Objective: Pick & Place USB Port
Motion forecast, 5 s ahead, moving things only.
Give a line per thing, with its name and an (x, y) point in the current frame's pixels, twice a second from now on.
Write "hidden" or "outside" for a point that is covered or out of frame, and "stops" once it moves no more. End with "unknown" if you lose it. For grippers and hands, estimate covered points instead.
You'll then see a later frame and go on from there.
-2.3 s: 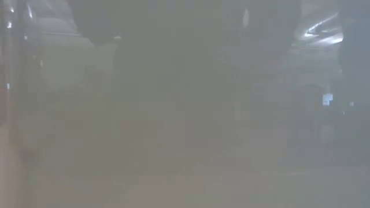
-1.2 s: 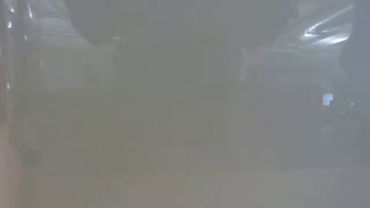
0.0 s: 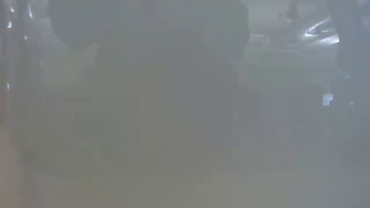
glossy white container: (185, 104) (185, 104) (185, 104) (186, 104) (193, 104) (203, 104) (212, 103) stops

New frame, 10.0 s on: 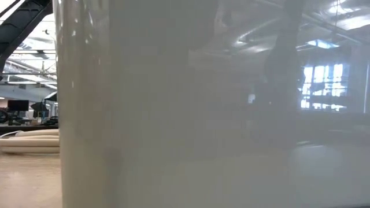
glossy white container: (214, 103) (214, 103) (214, 103) (214, 103) (214, 103) (214, 103) (214, 103) (223, 103) (245, 101) stops

